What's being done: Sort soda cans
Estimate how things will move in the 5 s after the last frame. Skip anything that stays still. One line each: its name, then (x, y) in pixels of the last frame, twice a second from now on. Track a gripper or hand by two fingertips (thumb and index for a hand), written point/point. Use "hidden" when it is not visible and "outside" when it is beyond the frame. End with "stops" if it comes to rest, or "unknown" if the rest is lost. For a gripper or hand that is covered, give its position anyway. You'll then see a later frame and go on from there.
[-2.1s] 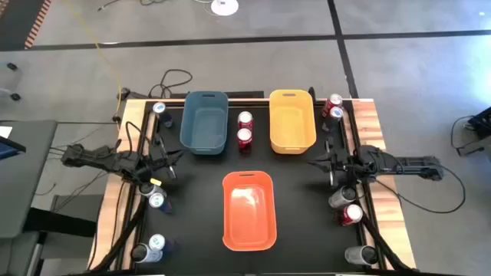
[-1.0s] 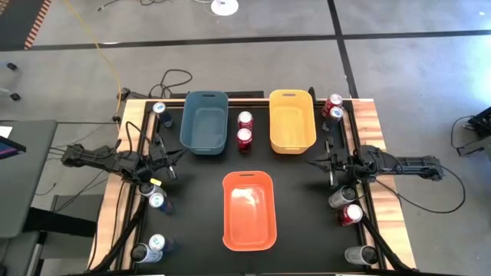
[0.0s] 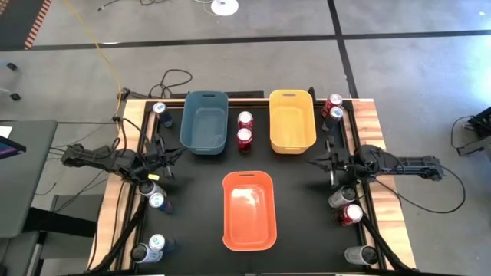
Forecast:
robot's left gripper: (187, 148)/(187, 148) (175, 128)/(178, 135) (166, 104)/(179, 116) (160, 96)/(176, 104) (154, 94)/(169, 100) (157, 105)/(173, 105) (154, 108)/(170, 106) (153, 107)/(168, 102) (149, 109)/(164, 104) (151, 114)/(165, 109) (152, 114)/(164, 110)
robot's right gripper: (307, 161)/(307, 161) (310, 150)/(310, 150) (312, 132)/(312, 132) (308, 137)/(307, 131) (296, 129)/(298, 117) stops

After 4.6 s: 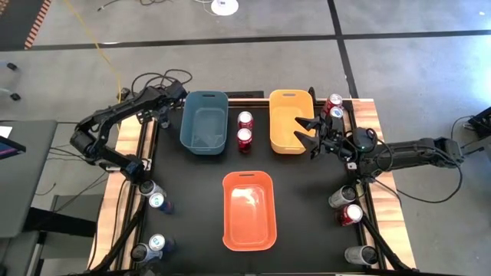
slim blue and silver can: (162, 115) hidden hidden hidden (172, 102) (195, 104) (200, 107) stops
robot's left gripper: (151, 114)/(165, 109) (152, 114)/(164, 110) (153, 111)/(164, 109) (160, 91)/(172, 91) (191, 84)/(203, 88) (197, 94)/(208, 97) (195, 101)/(206, 104) (194, 99)/(209, 102) (192, 98)/(205, 107) (175, 149)/(187, 161) (178, 188)/(178, 206)

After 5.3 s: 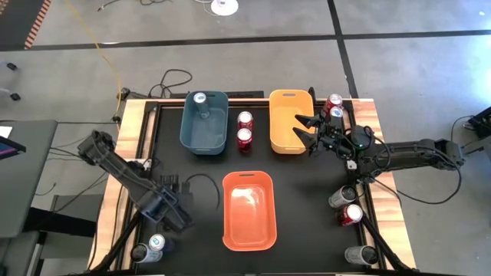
blue soda can: hidden hidden hidden hidden hidden hidden hidden (176, 185) (189, 138) (206, 118) (212, 113)
robot's left gripper: (174, 195)/(172, 213) (173, 199)/(165, 217) (167, 194)/(160, 210) (158, 189)/(151, 205) (159, 192)/(154, 208) (156, 194)/(153, 207) (161, 190)/(164, 203) (181, 176)/(188, 187) (189, 130)/(199, 137) (208, 106)/(216, 115) (216, 99)/(217, 110)

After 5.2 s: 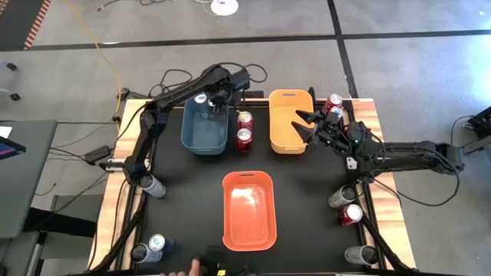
human hand: (204, 274)/(196, 260) (203, 274)/(197, 249) (199, 274)/(193, 248) (199, 274)/(194, 245) (199, 274)/(192, 246) (198, 274)/(189, 251) outside outside outside outside outside
robot's left gripper: (217, 98)/(215, 109) (219, 97)/(216, 107) (216, 101)/(215, 112) (218, 100)/(217, 113) (212, 94)/(210, 110) (220, 93)/(221, 110) (228, 100)/(229, 119) (216, 103)/(222, 124) (209, 123)/(215, 146) (202, 132)/(209, 154) (198, 140)/(205, 158)
robot's right gripper: (291, 122)/(296, 111) (291, 123)/(295, 112) (291, 123)/(295, 112) (291, 123)/(295, 112) (291, 123)/(295, 112) (291, 123)/(295, 112) (289, 126)/(292, 115) (281, 139)/(283, 124) (293, 126)/(298, 118) (305, 113)/(315, 107) (331, 109)/(344, 106)

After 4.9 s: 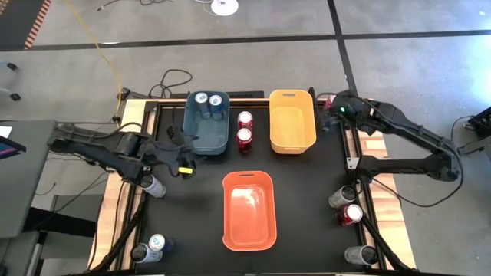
robot's right gripper: (327, 108)/(339, 105) (332, 111)/(344, 108) (331, 114)/(343, 112) (332, 114)/(344, 113) (330, 116)/(343, 115) (327, 115)/(343, 114) (325, 113)/(343, 118) (325, 112)/(341, 119) (325, 110)/(340, 116) (327, 112)/(337, 115) (317, 116)/(327, 115)

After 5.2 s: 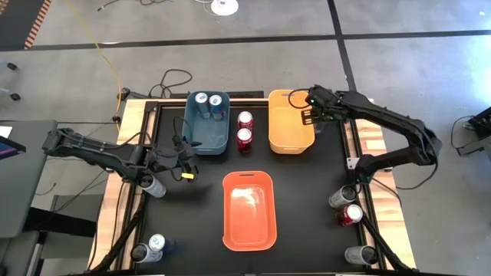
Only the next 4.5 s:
slim blue and silver can: (322, 122) (306, 119) (275, 122) (259, 137) (252, 141) (247, 143) (239, 133) (225, 119) (201, 108) (207, 114)
yellow plastic bin: (291, 121) (278, 120) stops
robot's left gripper: (203, 144)/(210, 161) (207, 142)/(213, 160) (217, 143)/(220, 164) (237, 135)/(242, 157) (253, 133)/(257, 156) (252, 134)/(256, 152) (249, 132)/(253, 146) (223, 107)/(231, 118) (199, 99)/(208, 106) (206, 106)/(215, 112)
robot's right gripper: (313, 115)/(323, 114) (305, 111)/(315, 107) (275, 123)/(283, 116) (258, 140)/(265, 131) (247, 146)/(252, 136) (246, 147)/(252, 137) (244, 147)/(251, 135) (252, 140)/(260, 125) (259, 148)/(269, 135) (260, 145)/(272, 133)

